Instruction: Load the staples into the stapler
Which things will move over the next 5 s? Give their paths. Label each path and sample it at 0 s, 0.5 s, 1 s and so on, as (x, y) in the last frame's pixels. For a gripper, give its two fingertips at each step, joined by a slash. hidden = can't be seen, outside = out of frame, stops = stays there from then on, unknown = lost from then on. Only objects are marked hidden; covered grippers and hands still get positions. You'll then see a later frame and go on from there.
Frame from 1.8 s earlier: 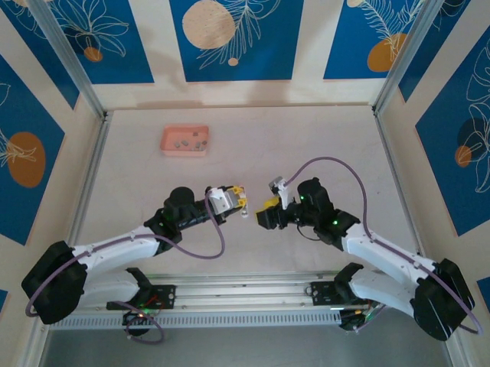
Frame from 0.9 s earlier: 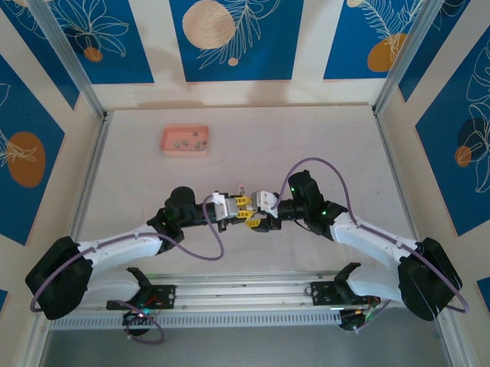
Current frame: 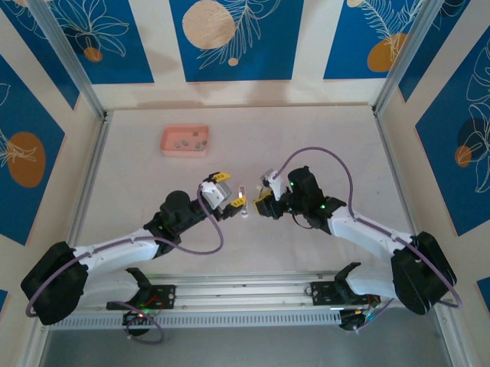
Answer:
robot's left gripper: (231, 177)/(244, 195) (209, 176)/(228, 188) (208, 176)/(226, 188) (207, 176)/(225, 187) (206, 176)/(225, 188) (206, 177)/(225, 188) (206, 176)/(225, 188) (197, 165)/(219, 175) (188, 137)/(209, 143) (196, 127)/(213, 131) (199, 135)/(214, 139)
robot's right gripper: (255, 202)/(259, 198) (263, 200)/(269, 200) (259, 197)/(266, 198) (258, 199)/(267, 199) (259, 201)/(267, 201) (260, 202)/(268, 202) (257, 200)/(268, 199) (257, 185)/(272, 185) (260, 175)/(276, 176) (263, 173)/(280, 174) (267, 173)/(283, 174)

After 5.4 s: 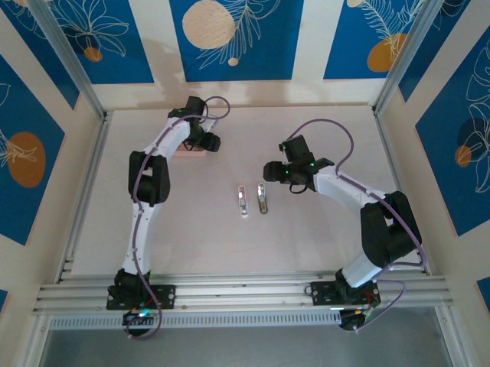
pink plastic tray: (185, 141) (185, 142) (190, 151) (191, 153) (191, 154) (191, 154) (191, 154) (194, 169) (197, 197) (198, 204) (198, 202)
robot's left gripper: (203, 145)/(215, 148) (205, 154)/(217, 157) (205, 172)/(217, 176) (202, 201)/(214, 206) (203, 166)/(219, 170) (205, 159)/(222, 161) (205, 171)/(220, 173) (201, 189)/(215, 192) (204, 219)/(218, 223) (203, 211)/(219, 213) (179, 204)/(195, 200)
robot's right gripper: (268, 173)/(283, 174) (267, 173)/(282, 174) (267, 176)/(282, 177) (266, 181)/(281, 182) (267, 182)/(282, 183) (266, 182)/(282, 183) (266, 182)/(282, 183) (266, 182)/(281, 183) (262, 185)/(277, 185) (245, 183)/(260, 182) (224, 191)/(239, 188)

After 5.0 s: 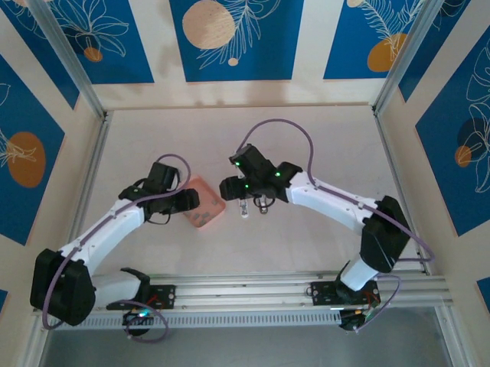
robot's left gripper: (178, 204)/(195, 200) (168, 211)/(178, 205) (168, 206)/(175, 200) (172, 208)/(178, 202) (172, 207)/(178, 201) (172, 207)/(178, 201) (172, 207)/(178, 201) (172, 208)/(178, 202) (171, 207)/(177, 202) (168, 200)/(174, 195) (173, 192)/(181, 189)
robot's right gripper: (224, 191)/(239, 188) (198, 194)/(212, 191) (194, 197)/(206, 194) (193, 202)/(204, 200) (193, 202)/(202, 200) (195, 202)/(202, 201) (196, 202)/(202, 200) (195, 202)/(201, 200) (197, 201)/(200, 199) (198, 194)/(201, 193) (223, 188)/(228, 187)

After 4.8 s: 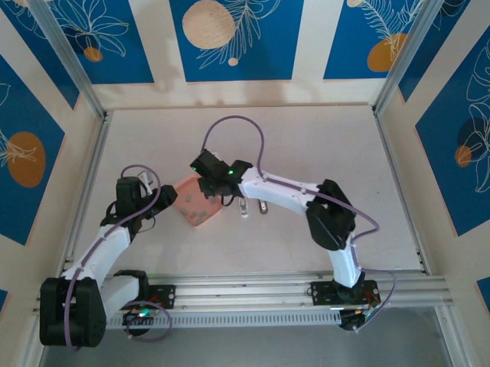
robot's left gripper: (168, 196)/(175, 191) (186, 191)/(195, 189) (187, 188)/(197, 188) (184, 188)/(195, 188) stops
robot's right gripper: (209, 185)/(213, 184) (239, 196)/(243, 195) (244, 200)/(248, 199) stops

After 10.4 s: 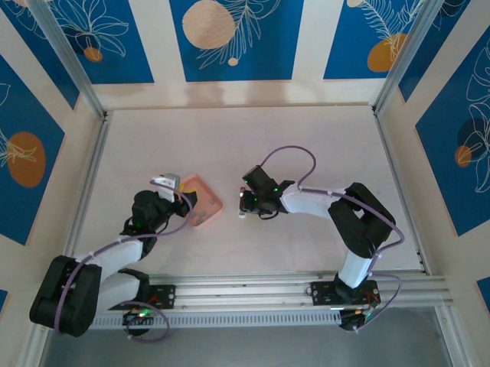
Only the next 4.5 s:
robot's left gripper: (184, 185)/(196, 189) (184, 185)/(195, 189) (178, 176)/(190, 177) (187, 183)/(198, 183) (184, 191)/(195, 192) (185, 196)/(195, 198) (188, 196)/(193, 197) (189, 196)/(192, 197) (193, 190)/(196, 191) (229, 207)/(233, 208)
robot's right gripper: (244, 205)/(250, 206) (244, 207)/(250, 208) (232, 195)/(240, 194) (250, 198)/(259, 197) (252, 200)/(260, 199) (253, 202)/(261, 201) (254, 202)/(262, 201) (255, 202)/(263, 201) (262, 196)/(270, 197) (297, 193)/(305, 196)

